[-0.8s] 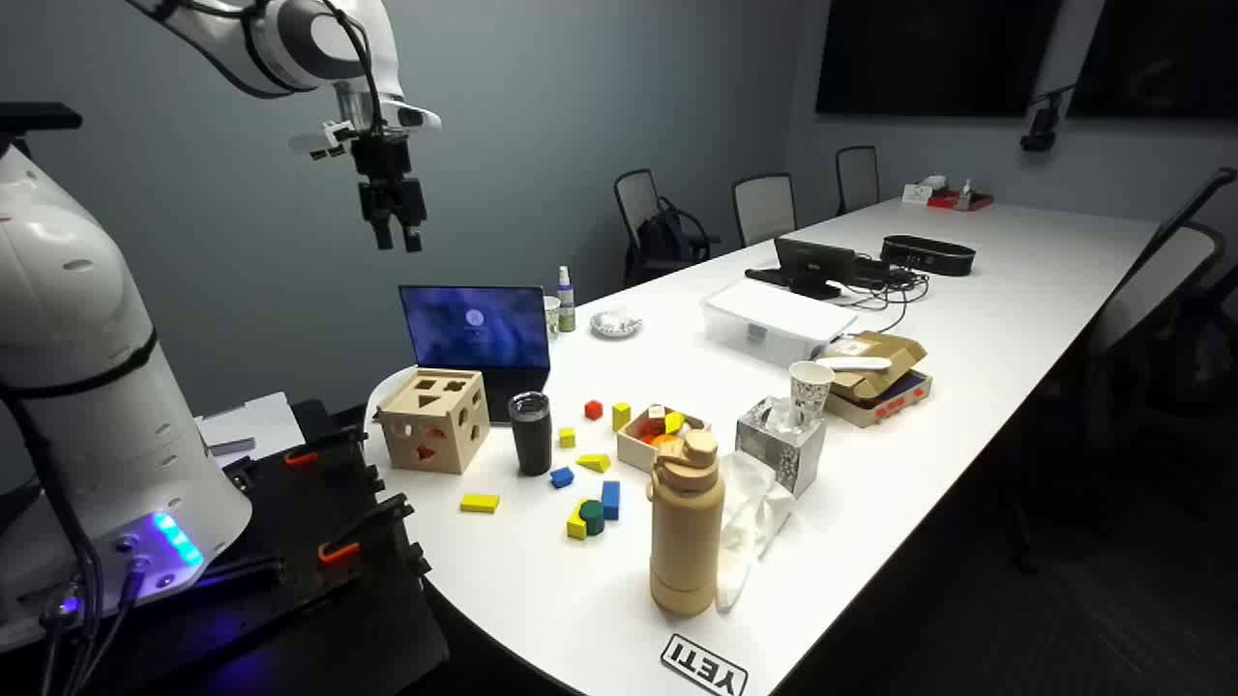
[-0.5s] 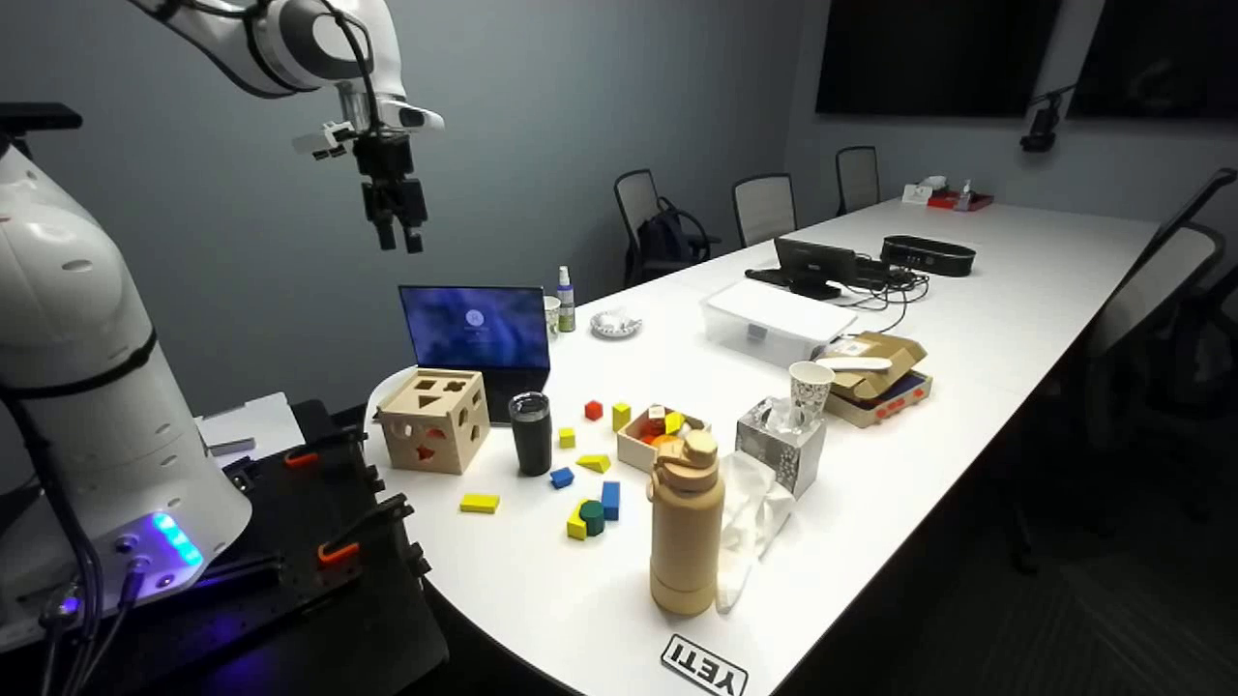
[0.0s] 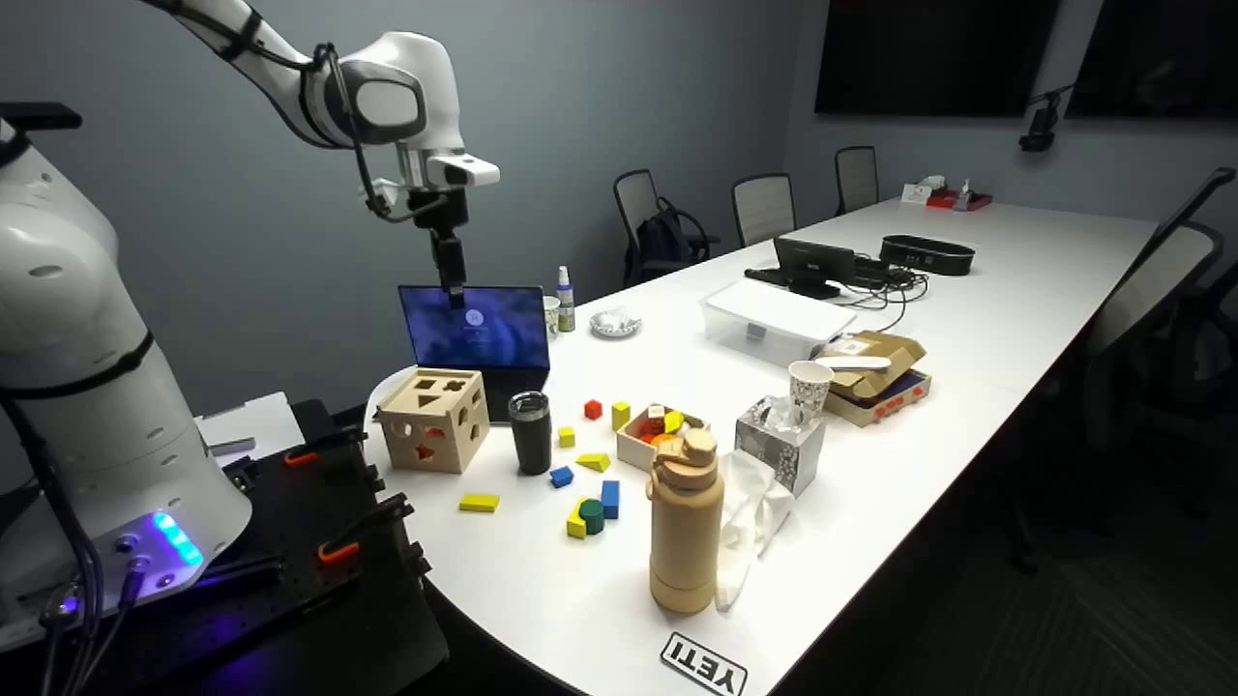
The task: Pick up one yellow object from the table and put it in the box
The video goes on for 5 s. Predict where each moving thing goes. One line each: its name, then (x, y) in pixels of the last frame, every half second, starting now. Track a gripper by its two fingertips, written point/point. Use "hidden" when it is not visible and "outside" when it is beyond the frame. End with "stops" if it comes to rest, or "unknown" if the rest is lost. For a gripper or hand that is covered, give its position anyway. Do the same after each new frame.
yellow rectangular block: (480, 503) (480, 503) (480, 503) (480, 503) (480, 503) (480, 503) (480, 503) (488, 500) (521, 479) (582, 397) (627, 350)
gripper: (459, 307)/(450, 291) (463, 399)/(477, 371) (460, 469)/(492, 438) (422, 508)/(461, 479) (420, 514)/(461, 486) (445, 508)/(483, 479) (468, 510)/(495, 487) (483, 506)/(495, 495) (512, 496)/(523, 485) (580, 408)/(587, 395) (627, 358)/(630, 345)

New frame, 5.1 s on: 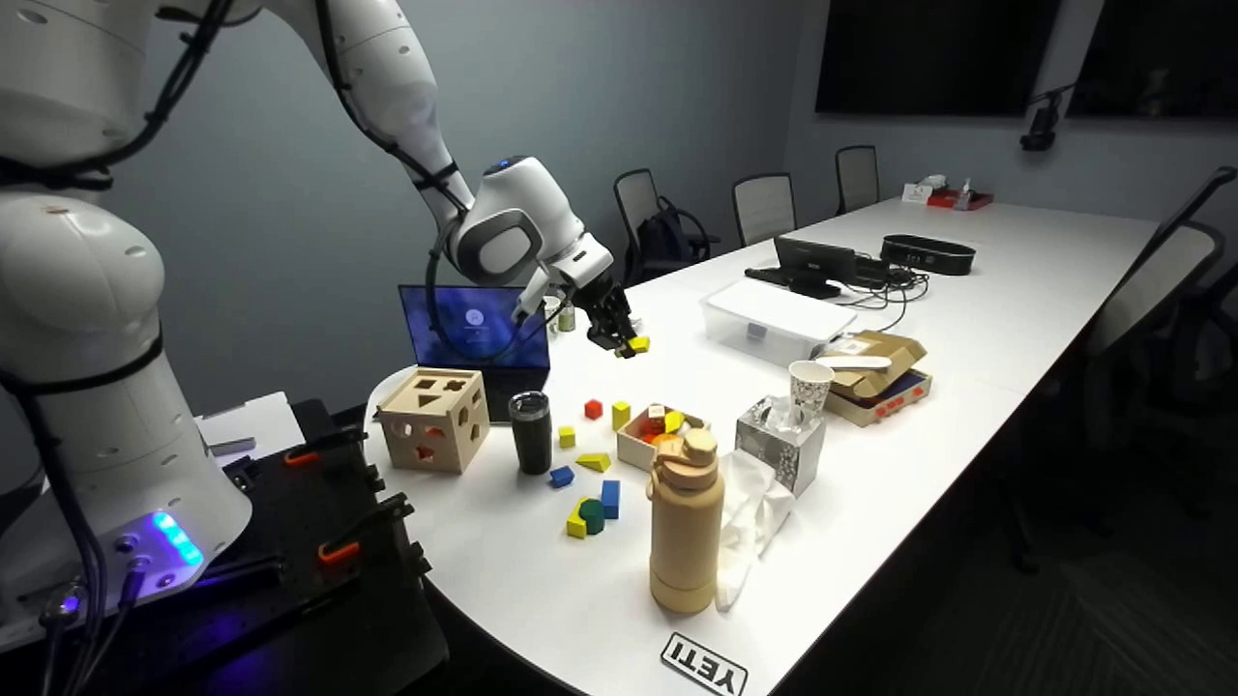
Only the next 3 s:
yellow rectangular block: (632, 344) (662, 354) (671, 392) (672, 406) (673, 415) stops
gripper: (631, 355)/(634, 343) (660, 365)/(662, 353) (668, 403)/(671, 391) (669, 420)/(671, 409) (670, 426)/(674, 410) (663, 431)/(672, 398) (658, 399)/(667, 369)

